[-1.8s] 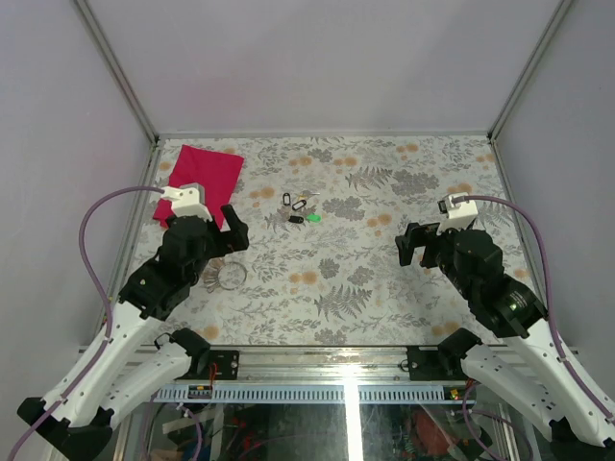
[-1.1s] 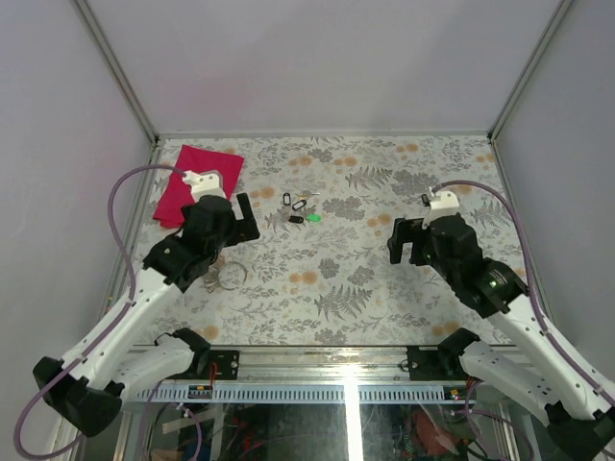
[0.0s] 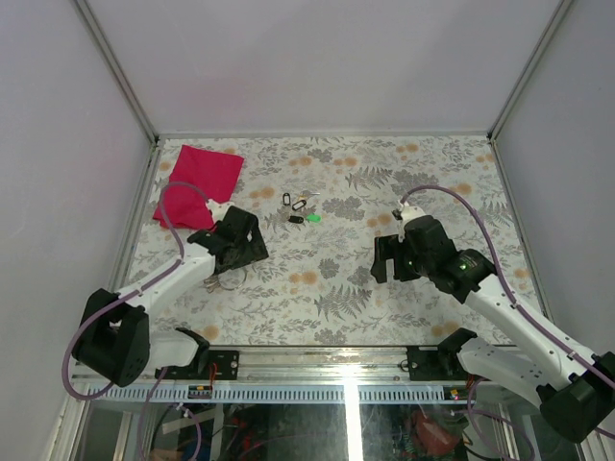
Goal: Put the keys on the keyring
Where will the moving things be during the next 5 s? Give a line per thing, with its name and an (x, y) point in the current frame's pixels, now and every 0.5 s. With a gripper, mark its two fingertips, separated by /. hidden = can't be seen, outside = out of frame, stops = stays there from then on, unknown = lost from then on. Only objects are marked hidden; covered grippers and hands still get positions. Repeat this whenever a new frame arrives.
large metal keyring with clips: (226, 277) (226, 277) (233, 276) (262, 277) (309, 281) (310, 281) (311, 281) (311, 281) (311, 281) stops
robot's left gripper: (231, 264)/(261, 253) (236, 275)/(265, 264) (241, 278)/(270, 267) (277, 276)/(306, 271) (327, 277)/(358, 278) (319, 245)/(352, 246) (279, 281)/(305, 285) (287, 289)/(304, 294) (293, 293)/(303, 296) (300, 292)/(304, 293) (301, 290)/(301, 290)
robot's right gripper: (373, 272)/(402, 266) (369, 273)/(396, 268) (370, 273)/(395, 268) (383, 261)/(409, 259) (406, 252)/(434, 256) (404, 256)/(432, 257) (381, 262)/(403, 261) (377, 266)/(395, 266) stops

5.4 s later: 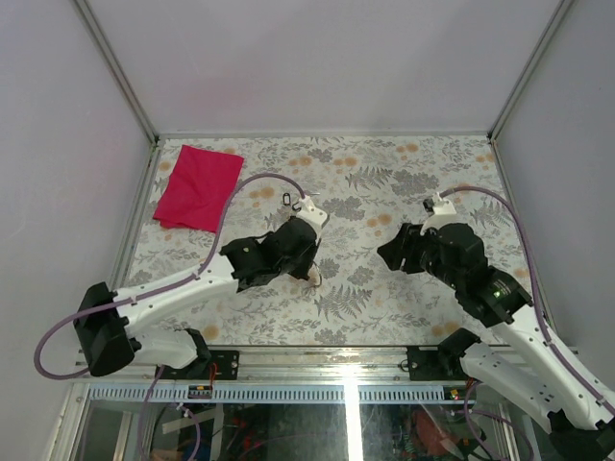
large metal keyring with clips: (310, 275) (321, 261) (335, 260) (333, 259) (332, 261) (333, 257) (334, 257) (332, 258) (333, 255) (336, 251) (336, 249)
robot's left gripper: (311, 263)/(311, 263) (315, 254)/(316, 254) (329, 253)/(329, 254) (331, 251)/(331, 251) (332, 252)/(332, 253) (332, 252)/(332, 252) (330, 249)/(330, 249) (329, 245)/(332, 250) (315, 241)/(322, 250) (313, 237)/(322, 251) (321, 237)/(329, 250)
robot's right gripper: (378, 249)/(394, 248) (353, 247)/(365, 243) (345, 248)/(352, 247) (336, 245)/(343, 246) (333, 245)/(337, 247) (331, 243)/(334, 244) (331, 245)/(332, 246) (332, 244)/(332, 244) (336, 243)/(336, 243) (337, 238)/(337, 238) (337, 234)/(337, 234)

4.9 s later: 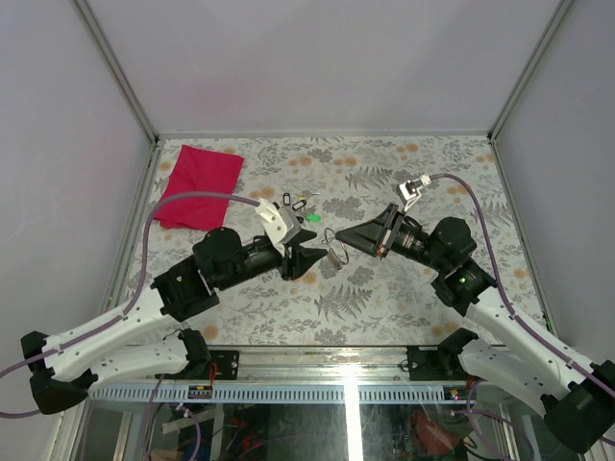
large metal keyring with clips: (336, 250) (335, 247) (335, 247) (336, 248) (337, 248) (324, 248) (323, 256) (324, 258) (326, 257) (331, 259) (333, 260)
robot's left gripper: (320, 237)/(328, 250) (325, 239)/(329, 247) (323, 236)/(330, 248) (326, 237)/(331, 245) (330, 243)/(330, 244) (317, 244)/(317, 245) (313, 251)/(313, 251) (317, 251)/(317, 252) (322, 252)/(322, 253) stops
robot's right gripper: (337, 234)/(337, 234) (337, 234)/(337, 234) (337, 234)/(337, 234) (337, 236)/(337, 236) (337, 236)/(337, 237) (335, 227)/(344, 225) (332, 228)/(345, 227) (340, 237)/(353, 239) (332, 246)/(340, 248) (330, 246)/(333, 248) (325, 248)/(326, 249)

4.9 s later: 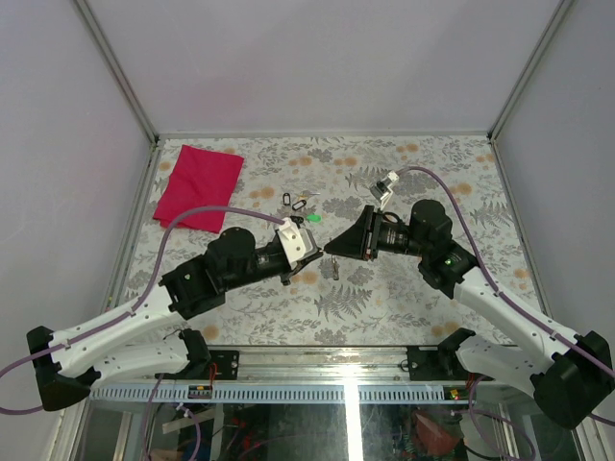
large metal keyring with clips: (334, 261) (330, 255) (330, 256) (330, 256) (332, 253) (344, 248) (359, 251) (368, 254) (370, 257) stops
robot's left gripper: (324, 253)/(325, 254) (325, 252)/(325, 252) (325, 252)/(325, 252) (325, 252)/(325, 252) (323, 248)/(326, 255) (308, 238)/(318, 255) (306, 230)/(322, 242) (297, 225)/(315, 232) (279, 223)/(294, 225) (278, 215)/(294, 214) (285, 215)/(302, 216)
robot's right gripper: (325, 248)/(327, 249) (325, 247)/(326, 248) (325, 247)/(325, 248) (325, 246)/(326, 247) (326, 245)/(326, 245) (340, 238)/(340, 238) (358, 243)/(359, 243) (369, 244)/(370, 244) (367, 244)/(369, 244) (371, 251)/(372, 251) (372, 253)/(373, 253)

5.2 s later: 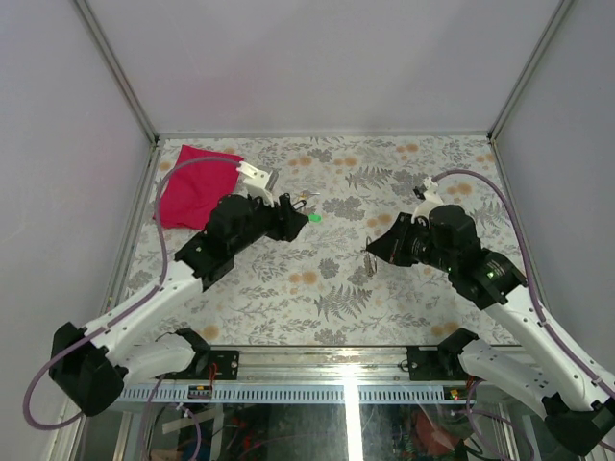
large metal keyring with clips: (370, 257) (347, 242) (343, 240) (340, 241) (339, 240) (338, 239) (336, 239) (332, 239) stops
robot's left gripper: (291, 210)/(307, 216) (312, 222)/(321, 241) (319, 224)/(324, 241) (328, 224)/(331, 237) (333, 230)/(333, 230) (332, 229)/(332, 230) (329, 229)/(329, 229) (322, 229)/(322, 229) (321, 232)/(321, 232) (320, 235)/(320, 235) (319, 236)/(319, 236)
robot's right gripper: (369, 247)/(370, 247) (347, 230)/(347, 230) (340, 226)/(340, 227) (337, 227)/(337, 228) (336, 227)/(336, 227) (335, 226)/(340, 227) (363, 233)/(374, 214) (359, 239)/(366, 217) (325, 253)/(327, 236) (325, 241)/(326, 226) (323, 236)/(323, 228)

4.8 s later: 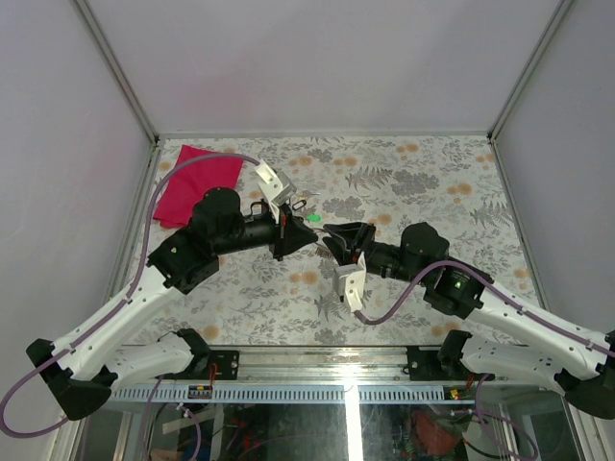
large metal keyring with clips: (331, 241) (330, 243) (330, 244) (331, 245) (332, 247) (337, 251) (341, 251) (340, 252) stops
robot's left gripper: (319, 236)/(319, 236) (318, 237)/(318, 237) (318, 237)/(319, 237) (318, 239)/(318, 239) (316, 237)/(319, 243) (304, 237)/(308, 244) (313, 239)/(318, 246) (323, 244)/(328, 250) (327, 247)/(328, 248) stops
robot's right gripper: (323, 237)/(324, 227) (321, 237)/(322, 229) (320, 235)/(320, 231) (320, 236)/(320, 234) (324, 239)/(324, 237) (330, 241)/(330, 239) (333, 242)/(333, 240) (332, 244)/(332, 242) stops

